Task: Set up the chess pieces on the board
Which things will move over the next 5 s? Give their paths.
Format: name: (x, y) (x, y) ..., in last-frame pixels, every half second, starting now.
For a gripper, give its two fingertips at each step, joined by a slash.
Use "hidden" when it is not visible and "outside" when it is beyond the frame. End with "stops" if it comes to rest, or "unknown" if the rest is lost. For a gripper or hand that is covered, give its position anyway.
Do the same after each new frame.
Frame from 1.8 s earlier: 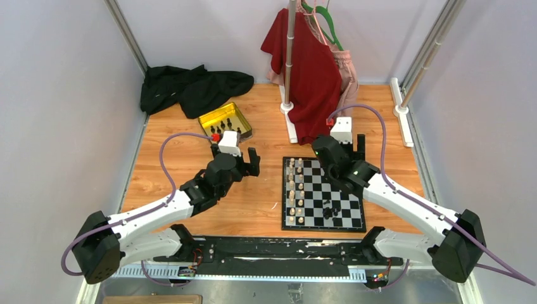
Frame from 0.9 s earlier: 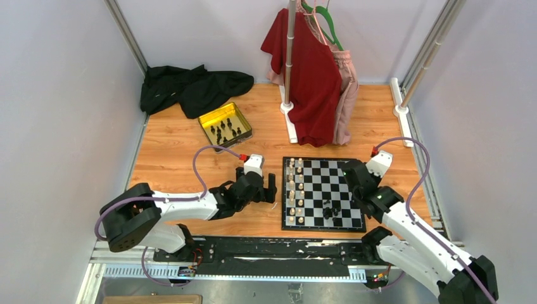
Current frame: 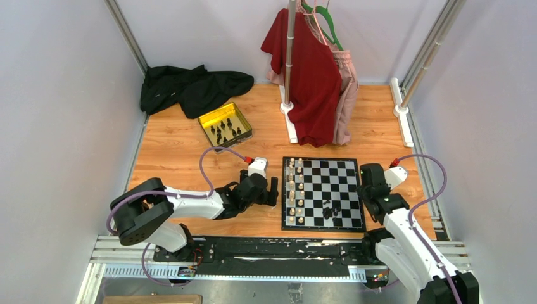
chessboard: (323, 193) (323, 193) (323, 193) (323, 193) (323, 193) (320, 193) (313, 193) (303, 192) (295, 191) (288, 191) (282, 190)
black chess piece: (337, 209) (337, 209) (337, 209) (337, 209) (337, 209) (335, 209) (328, 208) (319, 207) (311, 205) (303, 204) (297, 203)
black chess piece: (335, 212) (335, 212) (335, 212) (335, 212) (335, 212) (332, 212) (325, 211) (316, 210) (308, 209) (300, 207) (295, 206)
robot's left gripper: (258, 188)/(278, 193) (261, 188)/(281, 193) (260, 188)/(280, 193) (259, 189)/(279, 194) (259, 189)/(279, 194) (261, 190)/(280, 194) (254, 193)/(269, 195) (251, 195)/(255, 195) (253, 191)/(255, 191) (243, 184)/(244, 184) (234, 181)/(236, 181)
robot's right gripper: (366, 189)/(366, 189) (363, 192)/(363, 192) (355, 189)/(355, 189) (358, 191)/(358, 191) (368, 197)/(370, 199) (364, 197)/(365, 198) (356, 193)/(357, 195) (343, 188)/(344, 189) (336, 184)/(336, 186) (324, 179)/(325, 180) (315, 175)/(316, 175)

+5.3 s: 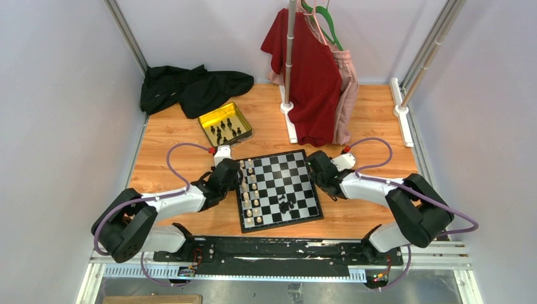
robot's left gripper: (232, 177)/(234, 177) (232, 174)/(234, 174) (232, 169)/(233, 169) (234, 165)/(235, 165) (237, 160)/(239, 160) (237, 158)/(239, 158) (239, 152)/(247, 150) (224, 156)/(238, 153) (213, 165)/(229, 158) (210, 165)/(227, 157) (208, 164)/(224, 155)
robot's right gripper: (313, 174)/(314, 175) (312, 172)/(313, 174) (310, 168)/(314, 172) (312, 167)/(316, 172) (315, 168)/(319, 172) (315, 168)/(319, 172) (317, 173)/(323, 178) (315, 158)/(325, 162) (273, 135)/(284, 133) (252, 126)/(262, 123) (245, 129)/(255, 126)

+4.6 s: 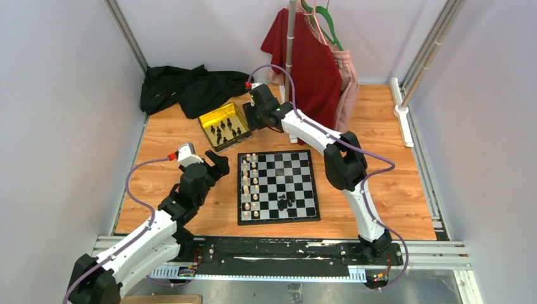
yellow tin of black chess pieces: (225, 126) (226, 126) (226, 127) (227, 127) (231, 127) (238, 121) (263, 134) (293, 152) (315, 159) (338, 166) (343, 166)
robot's left gripper: (209, 165)/(226, 157) (207, 164)/(224, 155) (204, 166)/(221, 157) (203, 166)/(220, 156) (200, 167)/(217, 157) (198, 169)/(215, 159) (196, 167)/(214, 157) (197, 166)/(215, 157) (201, 165)/(218, 156) stops
robot's right gripper: (249, 127)/(259, 124) (244, 129)/(254, 126) (246, 130)/(253, 127) (252, 127)/(252, 127) (255, 127)/(255, 127) (263, 119)/(263, 119) (290, 137)/(290, 137) (334, 166)/(334, 166) (363, 184)/(363, 184) (370, 188)/(370, 188) (364, 180)/(364, 180)

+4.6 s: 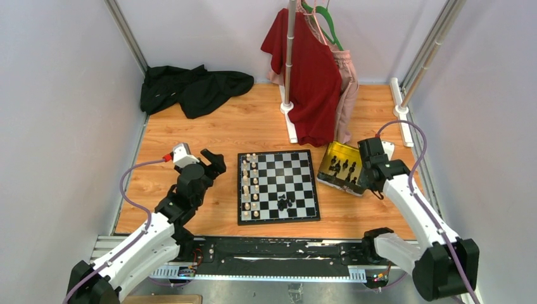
robot's left gripper: (204, 163)/(221, 154) (205, 167)/(222, 158) (207, 172)/(223, 161) (207, 174)/(222, 163) (213, 177)/(222, 169) (224, 176)/(228, 172) (233, 175)/(236, 171) (235, 172)/(238, 169) (233, 169)/(236, 166) (227, 162)/(232, 157) (215, 166)/(228, 155)
robot's right gripper: (368, 185)/(368, 185) (363, 179)/(363, 179) (362, 175)/(367, 177) (350, 166)/(358, 168) (331, 181)/(331, 181) (323, 191)/(323, 191) (317, 192)/(317, 192) (314, 192)/(314, 192) (312, 190)/(312, 190) (312, 184)/(315, 183) (302, 180)/(309, 177)

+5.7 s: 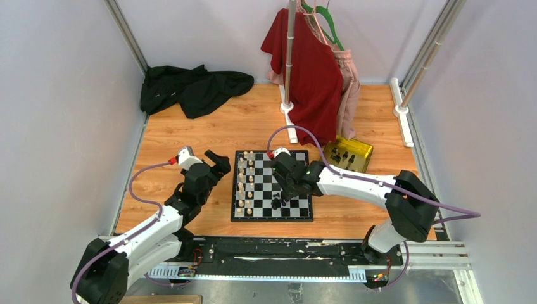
black chess piece: (286, 199) (286, 199) (286, 199) (286, 199) (286, 199) (286, 199) hidden hidden hidden (300, 162) (300, 162)
robot's right gripper: (288, 192)/(295, 187) (285, 196)/(291, 191) (283, 196)/(289, 192) (285, 198)/(290, 194) (286, 198)/(287, 197) (286, 198)/(286, 197) (288, 191)/(288, 190) (292, 167)/(293, 167) (291, 157)/(291, 157) stops

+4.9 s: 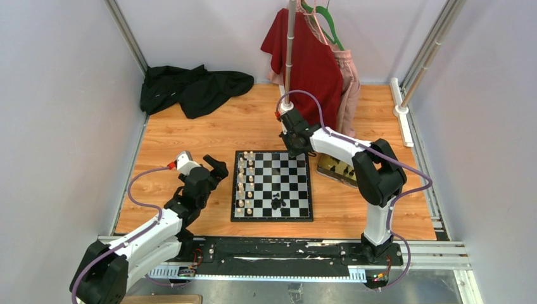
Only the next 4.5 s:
black chess piece: (283, 202) (283, 202) (283, 202) (283, 202) (283, 202) hidden hidden hidden hidden (292, 169)
robot's right gripper: (292, 153)/(293, 153) (290, 154)/(294, 152) (291, 152)/(296, 149) (288, 193)/(293, 188) (283, 201)/(289, 196) (282, 203)/(286, 199) (282, 203)/(285, 201) (283, 202)/(283, 202) (288, 188)/(288, 188) (291, 165)/(291, 165)

